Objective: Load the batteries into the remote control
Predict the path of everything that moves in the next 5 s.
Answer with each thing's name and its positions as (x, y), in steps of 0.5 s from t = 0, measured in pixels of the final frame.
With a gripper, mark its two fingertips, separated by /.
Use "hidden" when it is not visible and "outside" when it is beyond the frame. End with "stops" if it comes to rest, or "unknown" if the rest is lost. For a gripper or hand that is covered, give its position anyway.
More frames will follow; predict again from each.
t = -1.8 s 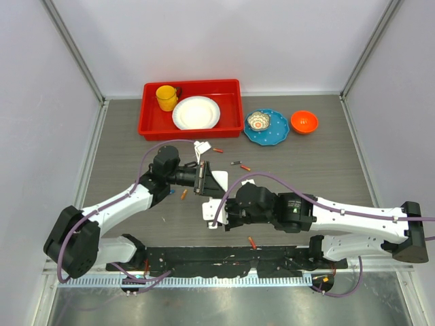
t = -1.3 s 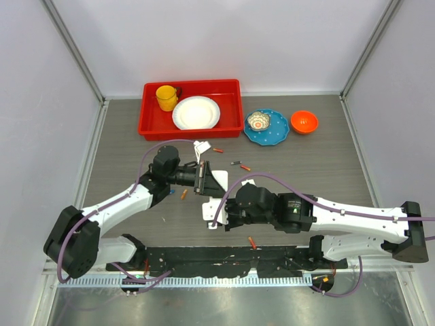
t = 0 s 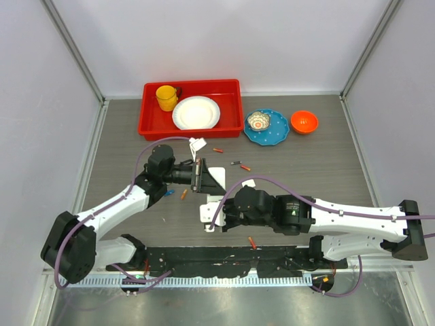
white remote control: (216, 190) (215, 188) (213, 187) (213, 187) (214, 186) (214, 185) (214, 183) (214, 182) (215, 185) (215, 190) (208, 178)
robot's left gripper: (226, 192)/(226, 192) (225, 191)/(225, 190) (224, 190)/(224, 190) (223, 190)/(224, 189) (223, 189)/(224, 189) (223, 187)/(224, 187) (224, 185)/(224, 184) (223, 184)/(224, 183) (224, 188)/(225, 187) (225, 193)/(226, 192) (215, 177)/(216, 176)
robot's right gripper: (212, 211)/(212, 207) (210, 210)/(210, 207) (210, 209)/(210, 206) (210, 209)/(210, 205) (211, 210)/(211, 202) (211, 213)/(212, 199) (211, 220)/(213, 196) (209, 220)/(212, 195) (214, 214)/(218, 188) (212, 206)/(220, 180) (227, 178)/(245, 157)

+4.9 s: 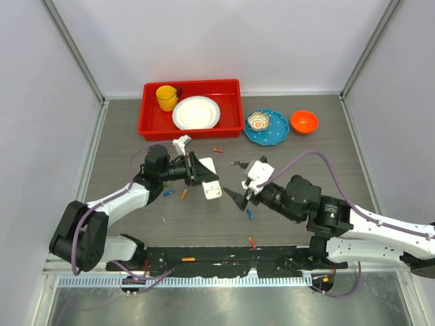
white remote control: (210, 179) (196, 176) (182, 173) (182, 175) (181, 178) (181, 178) (182, 179) (183, 181) (189, 179) (195, 177) (212, 183)
orange battery: (188, 259) (188, 259) (188, 259) (188, 259) hidden hidden hidden hidden hidden (217, 208) (216, 212)
robot's left gripper: (217, 179)/(218, 178) (202, 174)/(203, 173) (188, 171)/(189, 169) (188, 173)/(189, 171) (188, 176)/(189, 174) (188, 177)/(189, 175) (188, 178)/(189, 176) (188, 179)/(189, 178) (189, 179)/(189, 177) (199, 176)/(199, 174) (224, 186)/(224, 184)
robot's right gripper: (224, 186)/(240, 163) (241, 166)/(260, 157) (212, 241)/(216, 225) (193, 252)/(193, 237) (183, 262)/(181, 249) (183, 261)/(182, 253) (184, 263)/(183, 256) (184, 261)/(184, 257) (190, 256)/(190, 253) (211, 210)/(212, 208) (216, 213)/(216, 210)

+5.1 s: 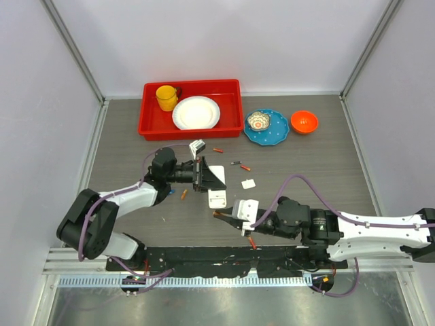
white remote control: (217, 187) (216, 188) (215, 191) stops
orange battery: (216, 214) (210, 205) (209, 212) (208, 215) (207, 215) (207, 213) (208, 212) stops
robot's left gripper: (226, 188)/(226, 187) (226, 190)/(226, 189) (224, 194)/(224, 194) (225, 197)/(226, 196) (225, 197)/(225, 197) (225, 201)/(226, 200) (225, 199)/(226, 199) stops
robot's right gripper: (215, 213)/(215, 210) (209, 206)/(210, 203) (208, 214)/(209, 211) (207, 215)/(207, 213) (205, 216)/(205, 213) (206, 213)/(206, 210) (206, 215)/(206, 212) (207, 215)/(207, 213) (210, 215)/(210, 212) (209, 214)/(209, 210) (210, 216)/(211, 207)

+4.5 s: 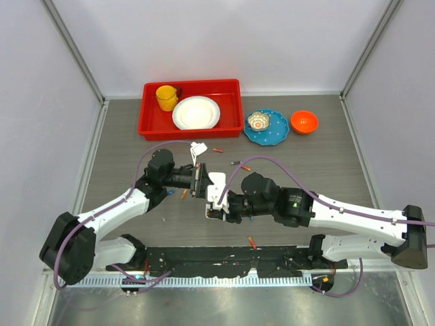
white remote control: (215, 196) (215, 195) (215, 193) (217, 191) (207, 182) (192, 177) (179, 180) (173, 181) (169, 181) (166, 163) (163, 143)
orange battery: (209, 211) (210, 211) (213, 226) (218, 236) stops
robot's left gripper: (225, 197)/(225, 197) (225, 196)/(226, 196) (225, 194)/(226, 194) (226, 192)/(227, 192) (217, 180)/(218, 179) (192, 168)/(193, 167) (183, 177)/(185, 175) (174, 180)/(176, 178) (174, 179)/(176, 177) (174, 161)/(176, 159) (169, 128)/(170, 126)
robot's right gripper: (209, 214)/(209, 210) (210, 217)/(211, 207) (210, 226)/(211, 204) (209, 222)/(212, 199) (218, 181)/(236, 158) (227, 182)/(245, 171) (195, 194)/(210, 180) (184, 194)/(196, 178) (182, 196)/(191, 181) (183, 205)/(192, 188) (182, 204)/(190, 189)

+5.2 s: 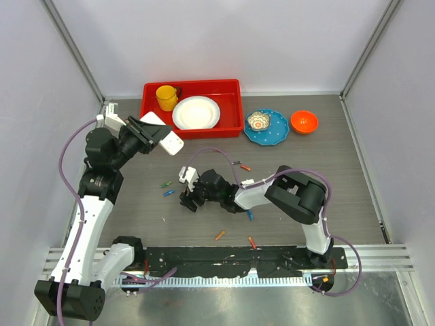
white remote control: (162, 133) (162, 133) (162, 133) (162, 135) (164, 139) (165, 142) (165, 145) (166, 150) (168, 160) (168, 164) (169, 165)
robot's left gripper: (169, 129)/(170, 127) (169, 129)/(170, 126) (169, 129)/(170, 127) (169, 130)/(171, 128) (171, 134)/(172, 132) (171, 138)/(172, 136) (171, 140)/(172, 138) (171, 146)/(172, 144) (173, 158)/(175, 156) (173, 159)/(175, 157) (174, 162)/(175, 159)
robot's right gripper: (181, 203)/(188, 188) (181, 201)/(187, 188) (181, 199)/(186, 189) (184, 197)/(189, 187) (205, 179)/(215, 174) (218, 189)/(230, 189) (215, 193)/(233, 193) (215, 189)/(227, 179) (220, 208)/(224, 200) (217, 205)/(222, 195) (217, 197)/(221, 189)

